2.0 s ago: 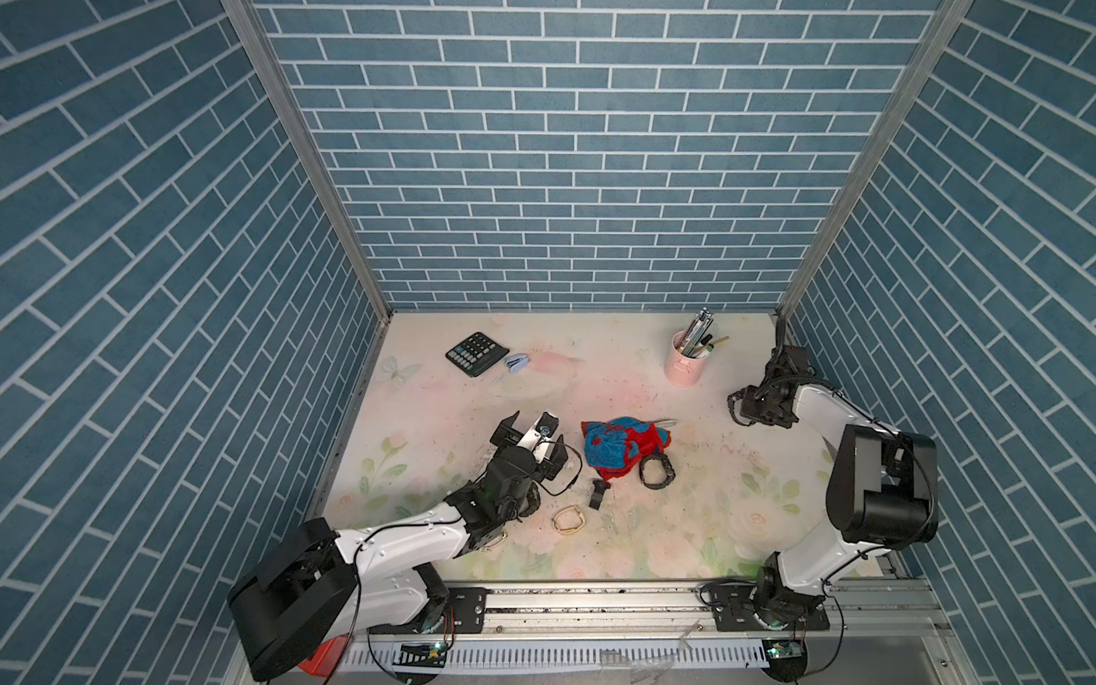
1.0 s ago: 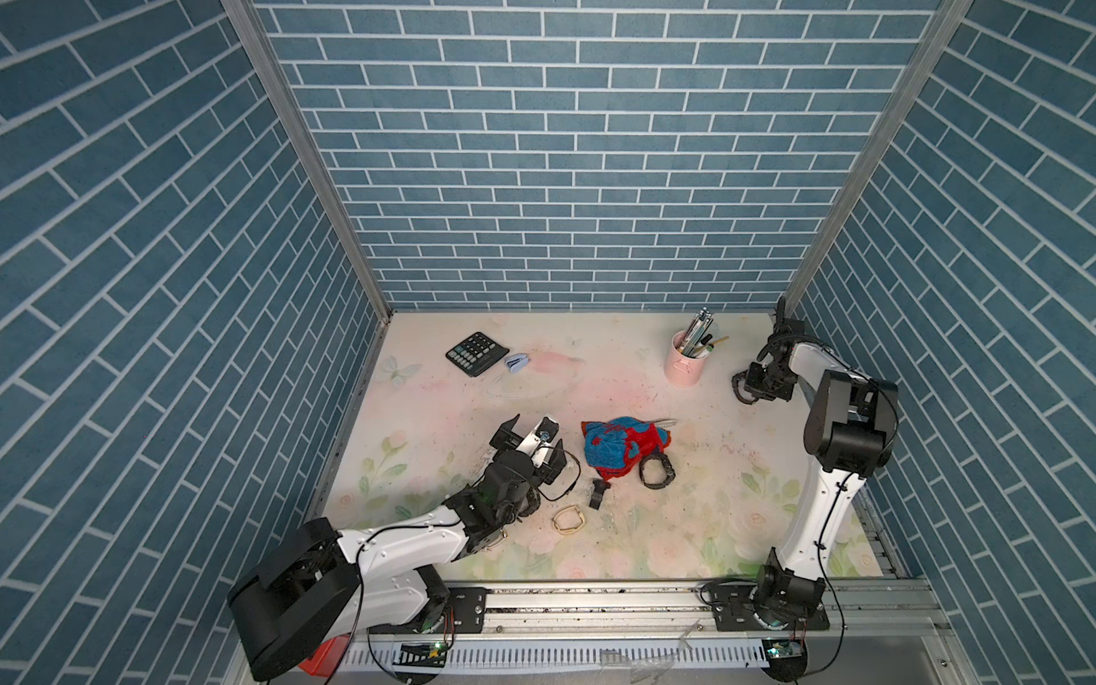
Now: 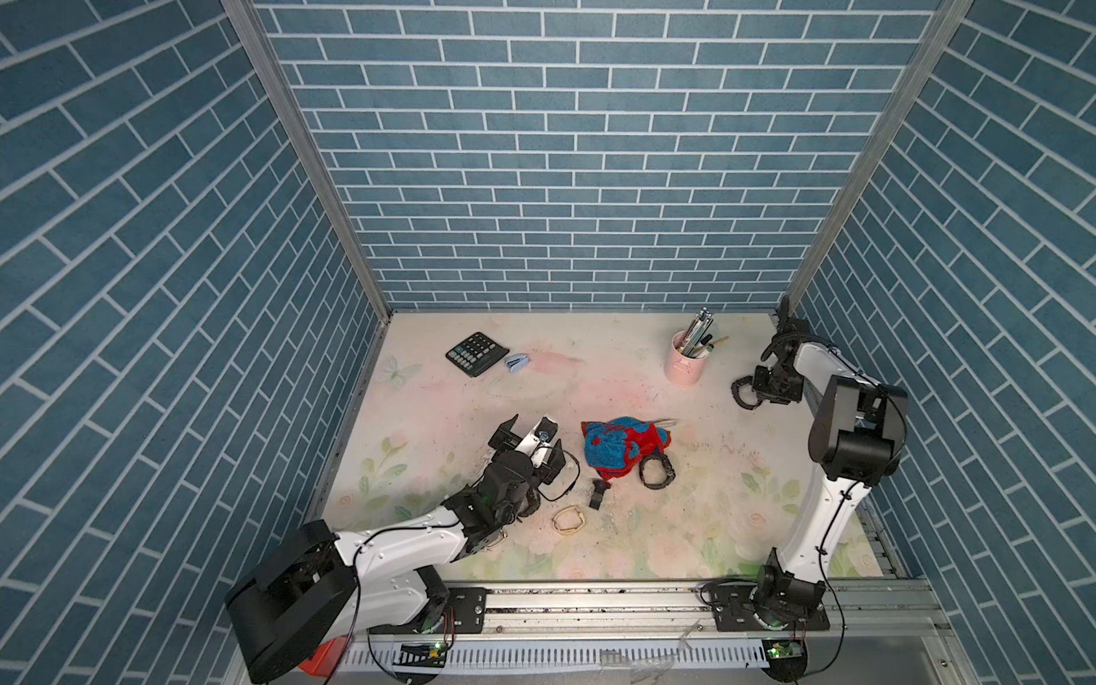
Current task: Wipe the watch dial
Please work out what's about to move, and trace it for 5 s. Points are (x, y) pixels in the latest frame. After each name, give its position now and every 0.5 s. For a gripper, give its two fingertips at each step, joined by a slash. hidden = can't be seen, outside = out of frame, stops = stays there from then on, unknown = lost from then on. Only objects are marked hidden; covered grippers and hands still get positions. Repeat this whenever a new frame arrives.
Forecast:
chunky black wristwatch: (656, 469) (656, 469) (656, 469) (656, 469) hidden hidden hidden hidden (664, 411) (644, 421) (630, 441)
left gripper: (517, 414)/(560, 432) (517, 414)/(560, 432) (516, 414)/(560, 432) (516, 415)/(561, 432) (521, 416)/(563, 435) (526, 418)/(567, 444) (524, 418)/(565, 444) (546, 429)/(581, 439) (568, 439)/(597, 435) (587, 460)/(612, 456) (609, 444)/(622, 474)
right gripper: (757, 380)/(760, 399) (759, 385)/(759, 406) (694, 415)/(696, 434) (643, 456)/(648, 476) (611, 490)/(618, 509) (632, 478)/(639, 498) (635, 478)/(641, 495) (646, 454)/(653, 465) (657, 429)/(665, 435) (642, 430)/(652, 431) (629, 448)/(637, 448)

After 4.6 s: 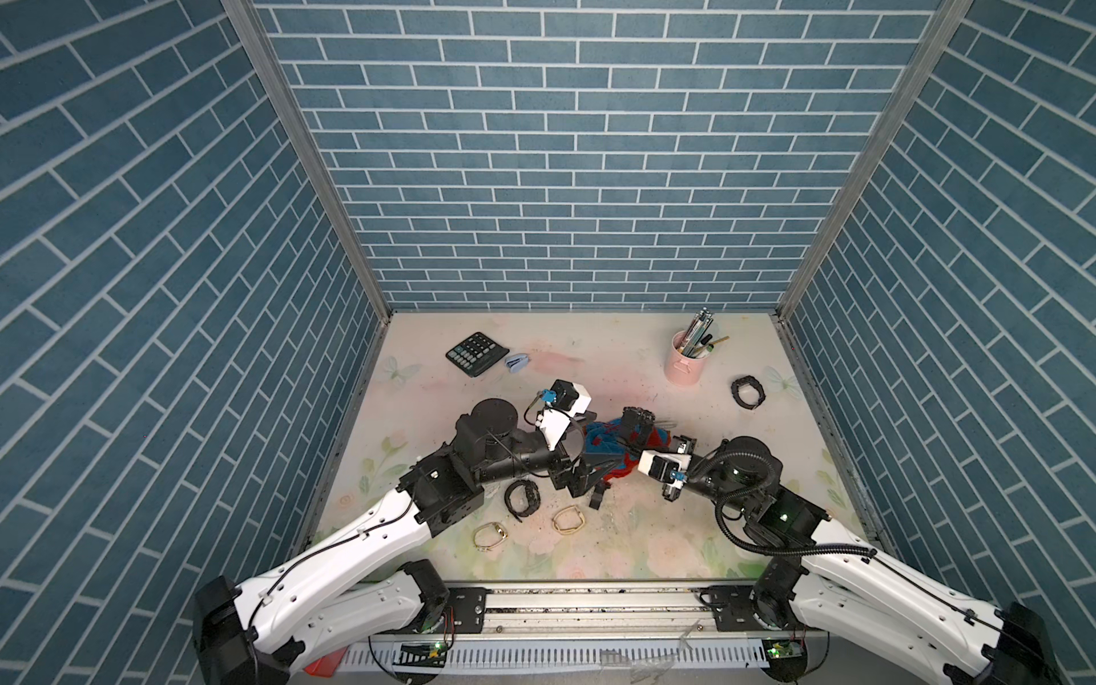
chunky black wristwatch: (637, 425) (628, 445) (622, 447) (598, 437) (574, 426) (557, 421) (566, 435) (573, 441) (576, 436) stops
left gripper: (591, 466)/(615, 464) (613, 438)/(623, 476) (623, 445)/(628, 473) (597, 437)/(605, 456) (571, 428)/(581, 438) (552, 424)/(564, 428) (563, 438)/(573, 445) (568, 444)/(578, 451) (571, 440)/(581, 447) stops
right gripper: (635, 433)/(646, 433) (627, 452)/(635, 452) (618, 452)/(627, 457) (623, 451)/(634, 453) (627, 450)/(641, 449) (632, 448)/(648, 448) (637, 446)/(647, 459) (632, 445)/(638, 456) (629, 435)/(632, 444) (613, 429)/(615, 437) (601, 427)/(602, 436)

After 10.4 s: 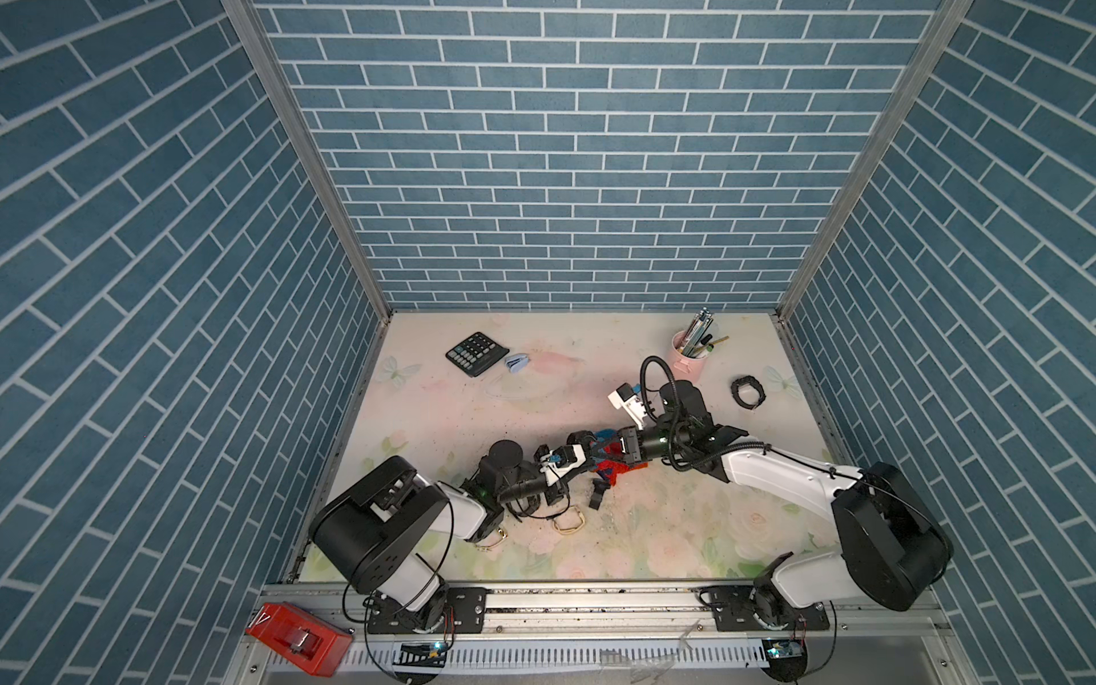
chunky black wristwatch: (581, 445) (577, 440) (581, 433) (590, 434) (594, 430) (548, 377) hidden hidden (557, 380) stops
blue and red cloth: (616, 456) (615, 454) (615, 453) (621, 451) (630, 447) (622, 449) (622, 450) (622, 452) (622, 452) (625, 449) (636, 439)
left gripper: (574, 449)/(582, 457) (572, 444)/(580, 453) (576, 442)/(585, 449) (587, 443)/(595, 453) (594, 441)/(603, 451) (546, 380)/(557, 389) (547, 384)/(557, 390) (551, 384)/(561, 389) (549, 385)/(565, 387) (546, 385)/(566, 386) (552, 402)/(574, 398)
right gripper: (605, 444)/(606, 452) (599, 436)/(601, 444) (617, 433)/(619, 442) (641, 431)/(643, 439) (663, 427)/(665, 435) (664, 430)/(666, 439) (663, 437)/(664, 445) (662, 439)/(663, 448) (661, 440)/(663, 449) (666, 434)/(668, 442) (676, 415)/(678, 424)

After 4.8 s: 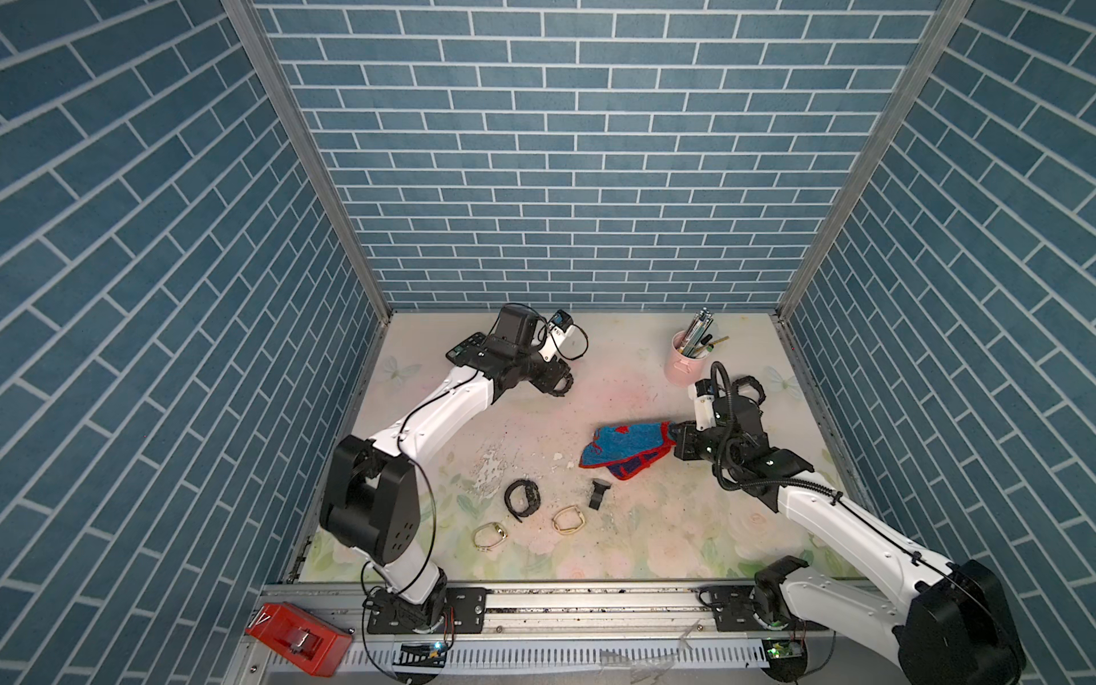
blue and red cloth: (627, 447) (652, 427) (703, 407) (695, 436) stops
left gripper: (545, 385)/(567, 385) (562, 422)/(584, 415) (587, 467)/(610, 459) (588, 490)/(610, 479) (587, 498)/(608, 488) (589, 502)/(608, 493) (589, 502)/(607, 496) (591, 500)/(605, 496) (594, 498)/(606, 494) stops
right gripper: (670, 430)/(671, 438) (686, 399)/(688, 408) (710, 390)/(712, 401) (696, 422)/(698, 432) (692, 423)/(694, 433) (692, 423)/(694, 433) (693, 424)/(695, 435) (695, 426)/(697, 436) stops

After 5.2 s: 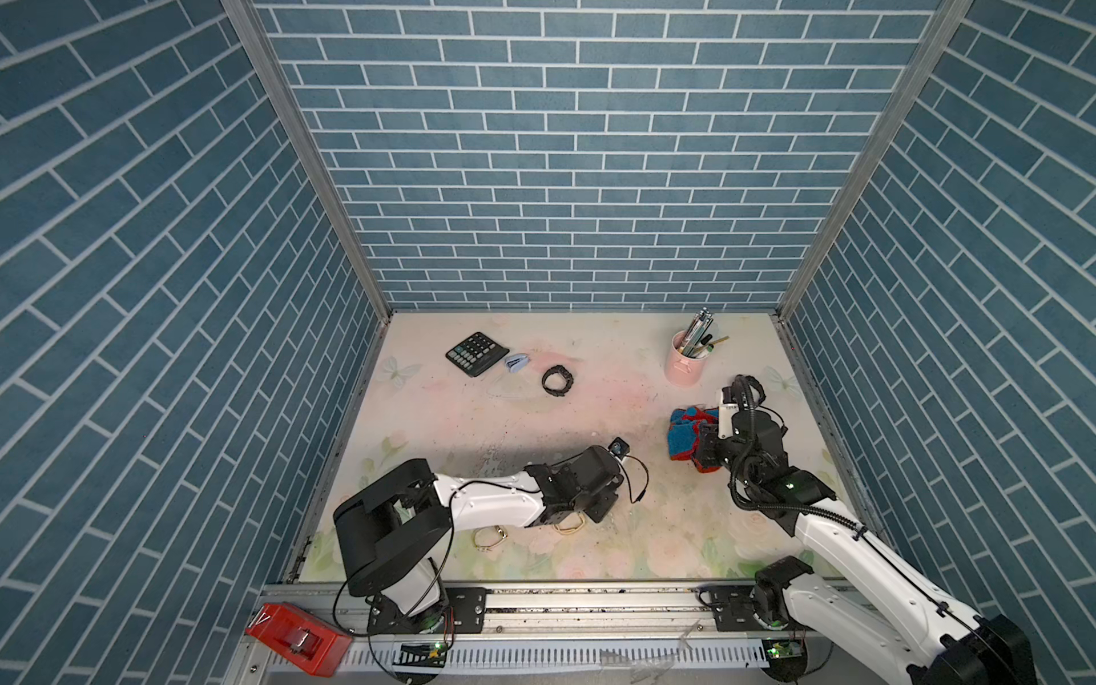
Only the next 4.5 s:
small black watch: hidden (616, 481) (628, 466) (628, 462) (619, 461) (607, 462) (595, 466) stops
left gripper: (601, 495)/(611, 491) (611, 487)/(619, 483) (622, 469)/(630, 468) (622, 461)/(628, 468) (613, 459)/(619, 466) (601, 461)/(608, 468) (590, 463)/(598, 470) (584, 462)/(599, 462) stops

